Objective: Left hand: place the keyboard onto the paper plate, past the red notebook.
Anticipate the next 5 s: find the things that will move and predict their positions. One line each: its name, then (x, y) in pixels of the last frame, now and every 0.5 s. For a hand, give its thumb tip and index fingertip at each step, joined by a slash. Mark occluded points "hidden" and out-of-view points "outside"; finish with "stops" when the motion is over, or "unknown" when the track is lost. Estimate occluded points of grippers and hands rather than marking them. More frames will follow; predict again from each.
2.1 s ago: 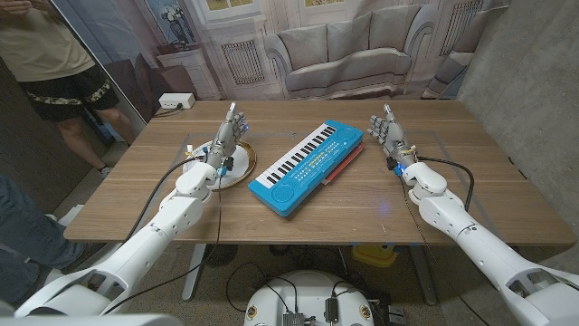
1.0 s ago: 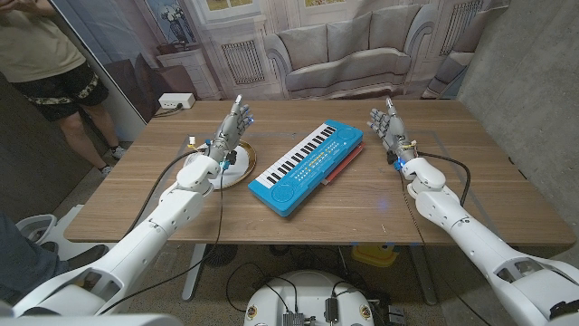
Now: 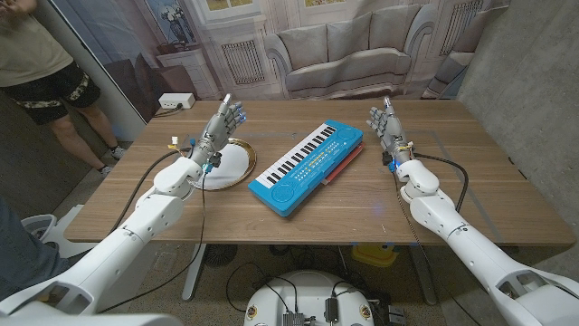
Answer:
left robot hand: (229, 95)/(241, 104) (227, 100)/(238, 107) (226, 105)/(237, 110) (230, 111)/(240, 114) (234, 116)/(243, 116) (234, 122)/(240, 120) (232, 127)/(237, 120) (235, 133)/(237, 122) (240, 138)/(239, 124) (243, 145)/(240, 127) (242, 154)/(236, 130)
right robot hand: (386, 98)/(372, 109) (385, 100)/(371, 110) (384, 102)/(371, 112) (387, 104)/(374, 113) (390, 101)/(377, 111) (393, 100)/(378, 110) (395, 102)/(380, 110) (397, 103)/(381, 111) (399, 103)/(383, 111) stops

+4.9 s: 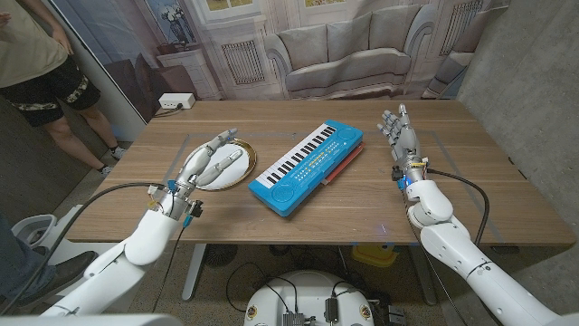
left robot hand: (242, 152)/(236, 129) (243, 162)/(234, 132) (245, 171)/(235, 136) (248, 179)/(237, 139) (253, 186)/(246, 144) (252, 192)/(251, 147) (250, 197)/(253, 152) (251, 202)/(255, 158) (252, 208)/(257, 163) (255, 210)/(260, 165) (260, 212)/(262, 167)
right robot hand: (402, 104)/(385, 111) (402, 105)/(385, 112) (402, 105)/(387, 111) (406, 102)/(391, 108) (420, 98)/(404, 103) (431, 95)/(414, 101) (436, 92)/(419, 99) (437, 89)/(420, 96) (436, 86)/(419, 93) (439, 87)/(421, 93) (443, 89)/(425, 94)

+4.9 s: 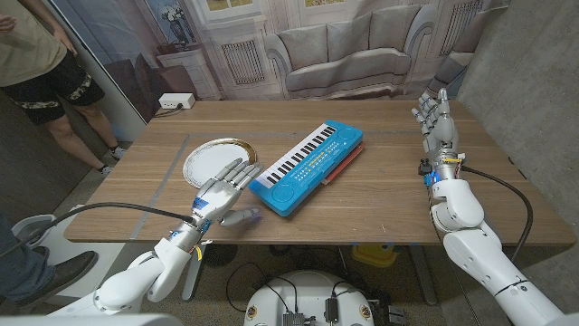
left robot hand: (259, 212)/(261, 167) (264, 213)/(267, 169) (269, 215)/(273, 170) (273, 216)/(277, 171) (276, 215)/(280, 171) (277, 213)/(283, 170) (277, 213)/(284, 170) (279, 214)/(285, 171) (279, 213)/(287, 171) (276, 210)/(287, 172) (274, 206)/(288, 172)
right robot hand: (442, 89)/(424, 94) (448, 90)/(428, 95) (454, 91)/(433, 96) (458, 94)/(437, 98) (462, 96)/(441, 100) (463, 97)/(441, 101) (464, 98)/(442, 102) (467, 99)/(445, 103) (470, 102)/(447, 105) stops

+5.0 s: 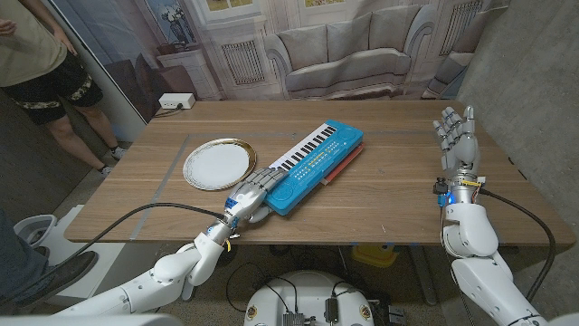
blue toy keyboard: (308, 166) (307, 165) (307, 164) (306, 162) (306, 158) (305, 155) (304, 152) (302, 148) (300, 144) (299, 139) (300, 133)
left robot hand: (274, 206)/(288, 172) (273, 205)/(287, 173) (272, 204)/(287, 174) (270, 199)/(286, 171) (267, 191)/(283, 166) (263, 185)/(280, 160) (260, 179)/(279, 156) (258, 171)/(278, 148) (256, 162)/(278, 140) (254, 154)/(277, 133) (254, 147)/(277, 126)
right robot hand: (470, 106)/(448, 109) (471, 107)/(448, 109) (473, 109)/(450, 111) (475, 111)/(452, 112) (477, 112)/(453, 112) (479, 112)/(454, 112) (480, 113)/(455, 113) (480, 115)/(456, 115) stops

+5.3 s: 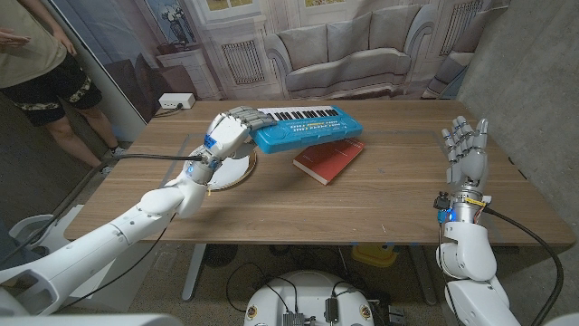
blue toy keyboard: (300, 129) (295, 126) (290, 123) (281, 121) (270, 120) (262, 121) (254, 123) (244, 128) (234, 132) (223, 137) (208, 141)
left robot hand: (254, 144)/(277, 123) (250, 142)/(271, 119) (245, 141)/(265, 116) (237, 141)/(256, 115) (228, 141)/(245, 115) (223, 144)/(238, 119) (217, 148)/(231, 121) (209, 155)/(221, 127) (201, 162)/(211, 133) (192, 170)/(200, 139) (178, 177)/(185, 146)
right robot hand: (484, 119)/(460, 118) (480, 116)/(457, 116) (477, 114)/(454, 114) (475, 112)/(452, 112) (474, 110)/(451, 111) (472, 109)/(450, 110) (472, 108)/(450, 110) (472, 106)/(449, 108) (472, 105)/(449, 107) (470, 103)/(448, 106) (466, 101)/(445, 104)

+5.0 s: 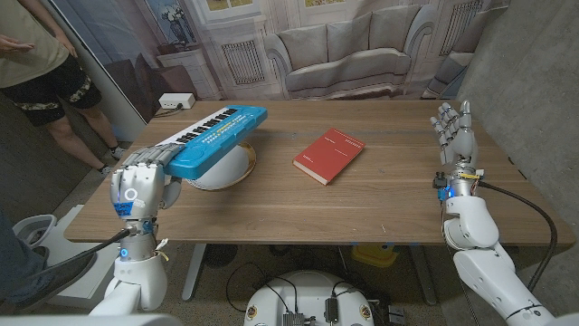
blue toy keyboard: (208, 141) (193, 141) (194, 145) (197, 150) (197, 153) (197, 157) (198, 156) stops
gold-rimmed paper plate: (220, 164) (220, 164) (220, 164) (220, 164) (220, 164) (220, 164) (219, 163) (218, 161) (218, 160) (223, 159) (229, 157)
left robot hand: (178, 177)/(185, 146) (165, 179)/(167, 149) (167, 182)/(169, 153) (172, 185)/(173, 158) (172, 186)/(174, 159) (173, 187)/(175, 160) (175, 185)/(178, 159) (178, 184)/(180, 158) (181, 183)/(182, 157) (184, 183)/(185, 157) (187, 185)/(188, 159)
right robot hand: (466, 101)/(445, 104) (464, 101)/(443, 104) (465, 100)/(444, 104) (466, 100)/(446, 104) (463, 101)/(444, 106) (460, 103)/(442, 108) (460, 105)/(442, 110) (461, 107)/(442, 112) (462, 109)/(443, 115) (463, 113)/(443, 118) (462, 118)/(443, 122)

